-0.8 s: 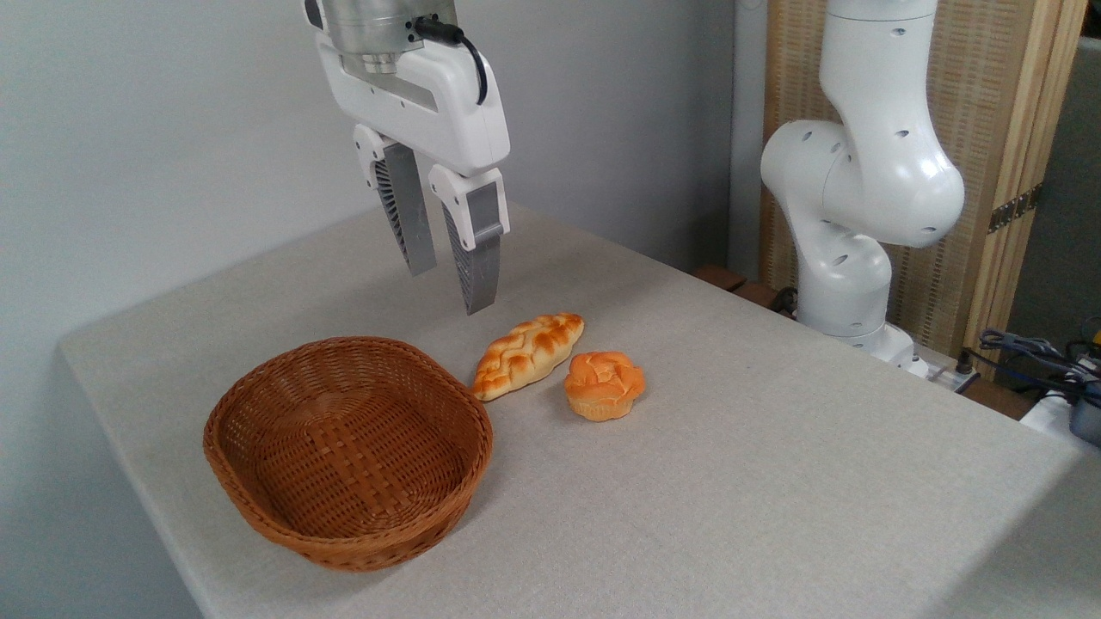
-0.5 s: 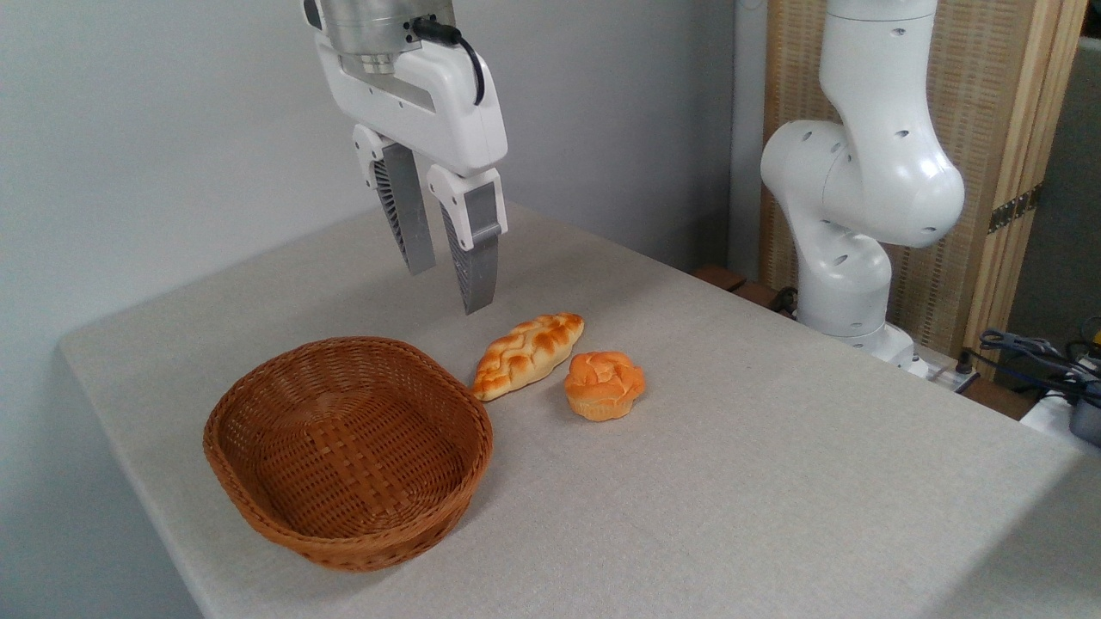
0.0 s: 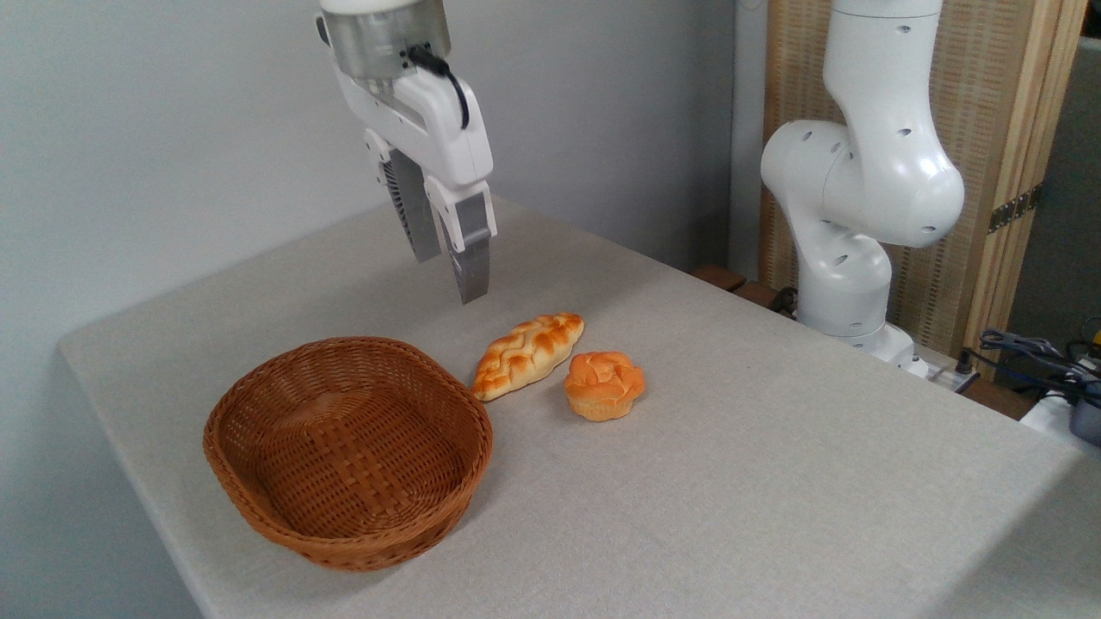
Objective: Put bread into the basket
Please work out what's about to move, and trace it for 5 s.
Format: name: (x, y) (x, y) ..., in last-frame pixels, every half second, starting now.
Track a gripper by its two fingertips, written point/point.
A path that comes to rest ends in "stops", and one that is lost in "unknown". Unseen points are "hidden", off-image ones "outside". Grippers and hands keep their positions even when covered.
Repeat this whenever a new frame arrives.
long braided bread loaf: (528, 356) (528, 356) (528, 356) (527, 354) (451, 291) (355, 345) (318, 383) (320, 414) (322, 433) stops
robot gripper: (475, 299)/(428, 258) (494, 333)/(457, 296) (513, 367)/(487, 335) (521, 380)/(505, 357) (441, 313)/(431, 294) (339, 369)/(337, 346) (299, 408)/(300, 384) (300, 410)/(302, 371) (383, 358)/(365, 316) (471, 308)/(427, 271) (480, 310)/(428, 272)

